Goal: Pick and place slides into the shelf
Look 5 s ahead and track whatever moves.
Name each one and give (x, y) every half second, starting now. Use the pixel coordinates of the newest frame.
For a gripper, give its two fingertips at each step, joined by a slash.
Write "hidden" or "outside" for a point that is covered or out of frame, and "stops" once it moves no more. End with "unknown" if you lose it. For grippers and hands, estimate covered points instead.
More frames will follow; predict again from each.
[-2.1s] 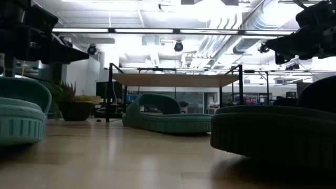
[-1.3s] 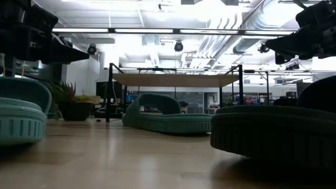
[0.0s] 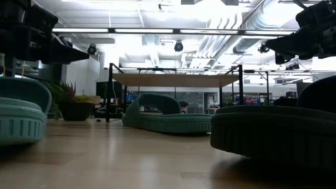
robot's left gripper: (88, 57)/(88, 57) (88, 57)/(88, 57) (88, 57)/(88, 57) (88, 57)/(88, 57) (88, 57)/(88, 57) (89, 55)/(89, 55) (91, 48)/(91, 48) (91, 23)/(91, 23) (89, 12)/(89, 12) outside outside
robot's right gripper: (266, 45)/(266, 45) (266, 45)/(266, 45) (266, 45)/(266, 45) (266, 45)/(266, 45) (266, 45)/(266, 45) (266, 45)/(266, 45) (265, 42)/(265, 42) (263, 30)/(263, 30) (265, 15)/(265, 15) outside outside

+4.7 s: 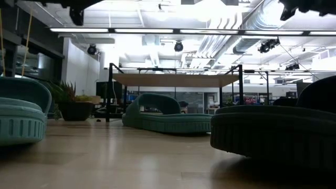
robot's right gripper: outside outside outside (214, 6)/(214, 6) (205, 26)/(205, 26) (200, 52)/(200, 52) (190, 63)/(190, 62) (181, 72)/(179, 70) (176, 81)/(174, 76) (168, 102)/(166, 94) (166, 102)/(166, 94)

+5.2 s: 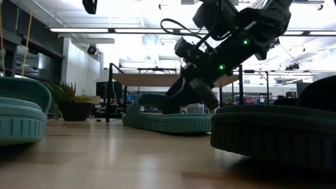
teal slide sandal: (166, 116) (166, 116) (166, 116) (168, 114) (170, 112) (173, 108) (178, 94) (184, 68) (187, 52) (187, 47) (189, 51)
robot's right gripper: (166, 104)/(166, 96) (164, 101)/(164, 94) (165, 102)/(165, 99) (165, 102)/(165, 101) (165, 102)/(165, 102) (170, 94)/(170, 94) (171, 81)/(171, 81) (175, 56)/(175, 56) (176, 35)/(176, 35) (182, 42)/(182, 42) (184, 47)/(184, 47)

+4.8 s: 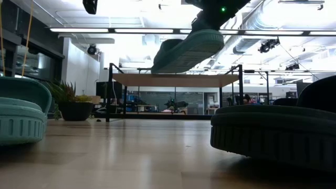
teal slide sandal: (187, 51) (191, 49) (197, 48) (202, 52) (204, 57) (205, 59) (207, 64) (212, 66) (216, 67) stops
robot's right gripper: (183, 46)/(183, 46) (190, 40)/(190, 40) (197, 36)/(197, 36) (203, 47)/(203, 47) (206, 51)/(206, 51) (206, 53)/(206, 53) (207, 56)/(207, 56) (214, 63)/(214, 63) (218, 63)/(218, 63) (220, 64)/(220, 64) (220, 66)/(220, 66)

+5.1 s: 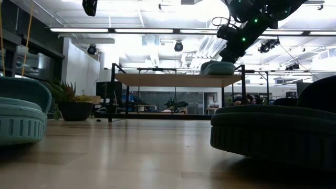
robot's left gripper: outside outside outside outside outside outside (98, 4)/(98, 4) (80, 35)/(80, 35) (70, 59)/(70, 59) (41, 68)/(41, 68) (37, 75)/(37, 75)
robot's right gripper: (220, 66)/(220, 66) (220, 67)/(220, 67) (221, 68)/(223, 65) (220, 51)/(223, 49) (214, 33)/(216, 35) (212, 22)/(212, 26) (213, 9)/(213, 16) (213, 8)/(213, 14) (213, 8)/(213, 14) (215, 8)/(214, 15) (217, 10)/(215, 17)

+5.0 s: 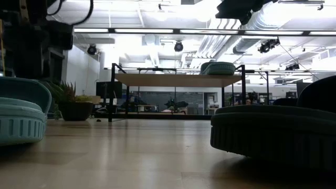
teal slide sandal: (19, 111) (19, 110) (19, 111) (18, 115) (19, 117) (20, 115) (35, 105) (89, 74) (134, 20) (150, 17) (159, 5)
robot's left gripper: (37, 75)/(37, 75) (25, 101)/(23, 89) (9, 104)/(1, 84) (13, 96)/(7, 82) (13, 91)/(13, 90) (21, 87)/(21, 86) (41, 62)/(41, 62) (76, 12)/(76, 12) outside outside outside
robot's right gripper: (217, 10)/(215, 17) (217, 11)/(215, 17) (218, 12)/(216, 18) (217, 12)/(216, 18) (217, 12)/(216, 18) (217, 12)/(216, 18) (219, 1)/(216, 7) (211, 3)/(208, 5) outside outside outside

